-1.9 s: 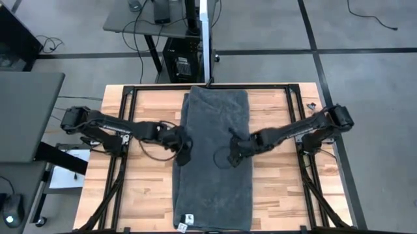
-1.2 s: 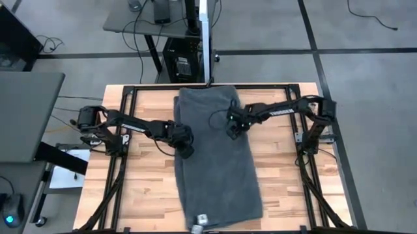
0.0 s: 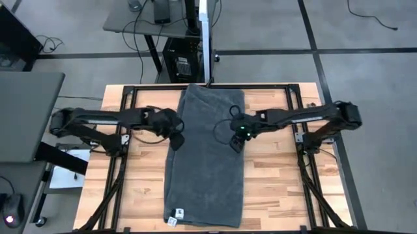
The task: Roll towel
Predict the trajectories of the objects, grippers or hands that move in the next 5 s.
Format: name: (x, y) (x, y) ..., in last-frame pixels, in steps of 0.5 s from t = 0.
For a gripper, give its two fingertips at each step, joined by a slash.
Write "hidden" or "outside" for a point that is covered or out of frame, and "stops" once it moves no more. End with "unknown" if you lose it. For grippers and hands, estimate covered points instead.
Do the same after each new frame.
robot's left gripper: (182, 135)/(184, 137) (181, 133)/(182, 140) (173, 186)/(171, 197) (179, 219)/(178, 229) (177, 217)/(177, 226) (179, 215)/(179, 225) (178, 215)/(179, 224) (181, 211)/(182, 220) (182, 206)/(183, 213) (176, 222)/(176, 222) (177, 225)/(177, 225)
robot's right gripper: (230, 142)/(234, 135) (226, 152)/(227, 142) (237, 212)/(236, 200) (236, 226)/(236, 213) (235, 225)/(235, 212) (235, 231)/(234, 219) (229, 230)/(229, 218) (233, 218)/(233, 208) (234, 217)/(234, 211) (240, 224)/(240, 224) (243, 227)/(243, 227)

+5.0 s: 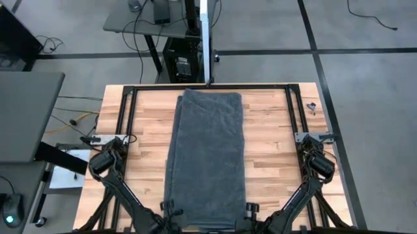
dark grey towel: (207, 160) (208, 161) (209, 161) (209, 161) (209, 161) (209, 160) (208, 158) (208, 156) (207, 152) stops
robot's left gripper: (177, 225)/(177, 225) (183, 221)/(184, 221) (185, 220)/(186, 227) (184, 218)/(185, 226) (184, 218)/(186, 226) (184, 218)/(185, 226) (183, 216)/(184, 224) (181, 215)/(183, 223) (190, 214)/(194, 222) (208, 211)/(213, 215) (211, 210)/(216, 216)
robot's right gripper: (243, 227)/(243, 227) (244, 222)/(244, 222) (245, 222)/(245, 220) (247, 230)/(247, 219) (233, 231)/(233, 218) (234, 228)/(234, 217) (232, 219)/(232, 219) (223, 195)/(223, 195) (218, 181)/(218, 181) stops

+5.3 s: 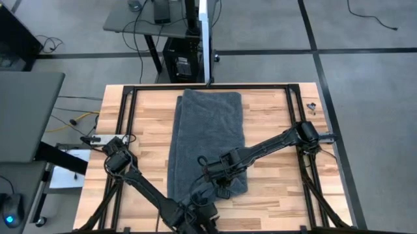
dark grey towel: (207, 150) (207, 150) (207, 150) (207, 150) (208, 149) (210, 147) (213, 145) (214, 144) (216, 150) (218, 157) (218, 157)
robot's left gripper: (216, 210)/(219, 218) (212, 214)/(209, 221) (207, 206)/(203, 212) (202, 212)/(202, 212) (175, 212)/(175, 212) (181, 207)/(181, 207) (155, 222)/(155, 222) (169, 222)/(169, 222) (187, 208)/(187, 208) (189, 210)/(189, 210) (205, 190)/(205, 190)
robot's right gripper: (220, 182)/(220, 182) (221, 182)/(221, 182) (221, 182)/(221, 182) (221, 182)/(221, 182) (221, 187)/(221, 187) (226, 172)/(226, 172) (242, 169)/(242, 169) (241, 176)/(241, 176) (240, 204)/(240, 204) (250, 218)/(253, 209) (241, 212)/(244, 199)

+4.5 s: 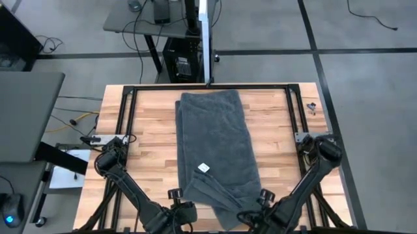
robot's left gripper: (189, 210)/(189, 210) (205, 190)/(205, 190) (213, 200)/(213, 200) (202, 222)/(202, 222) (212, 187)/(212, 187) (186, 226)/(186, 226) (175, 189)/(175, 189) (173, 175)/(175, 178) (177, 172)/(178, 175) (180, 167)/(182, 169) (180, 166)/(182, 169)
robot's right gripper: (250, 218)/(253, 209) (241, 212)/(244, 199) (232, 228)/(234, 215) (233, 225)/(235, 211) (231, 219)/(233, 206) (237, 216)/(240, 203) (249, 178)/(256, 168) (254, 162)/(261, 159) (246, 160)/(252, 158) (232, 164)/(236, 160) (221, 152)/(222, 152)

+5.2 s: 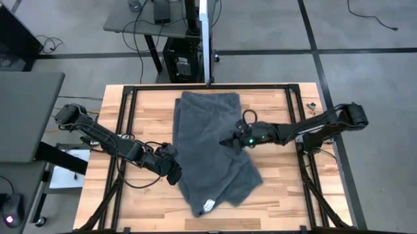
dark grey towel: (213, 151) (214, 152) (215, 153) (215, 153) (216, 154) (219, 156) (222, 148) (223, 135) (224, 131) (225, 133) (225, 135)
robot's left gripper: (180, 166)/(182, 169) (185, 166)/(187, 169) (186, 185)/(184, 192) (194, 196)/(192, 202) (204, 193)/(203, 200) (209, 191)/(209, 191) (209, 172)/(209, 172) (210, 132)/(210, 132) (212, 129)/(212, 131) (204, 135)/(204, 137) (196, 144)/(197, 147)
robot's right gripper: (220, 141)/(220, 141) (225, 146)/(225, 146) (228, 151)/(228, 151) (228, 151)/(228, 151) (230, 153)/(230, 153) (236, 158)/(236, 158) (246, 161)/(246, 161) (247, 139)/(247, 140) (239, 115)/(240, 117) (245, 126)/(250, 126) (237, 135)/(242, 135)

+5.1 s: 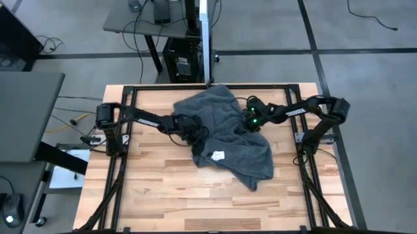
dark grey towel: (225, 136) (233, 127) (237, 124) (230, 141) (230, 142) (232, 145) (234, 149) (230, 153) (228, 155) (226, 156) (224, 158)
robot's left gripper: (200, 148)/(202, 150) (215, 145)/(216, 146) (228, 118)/(229, 120) (195, 131)/(196, 133) (201, 162)/(202, 163) (225, 150)/(226, 151) (198, 147)/(198, 148) (182, 146)/(182, 147) (186, 146)/(186, 148) (192, 145)/(192, 147) (200, 162)/(201, 163)
robot's right gripper: (233, 135)/(238, 135) (227, 122)/(227, 122) (233, 122)/(233, 122) (230, 143)/(230, 143) (229, 140)/(229, 140) (217, 153)/(217, 153) (220, 160)/(221, 158) (208, 172)/(210, 164) (226, 160)/(232, 151) (245, 142)/(251, 132) (218, 153)/(220, 143)

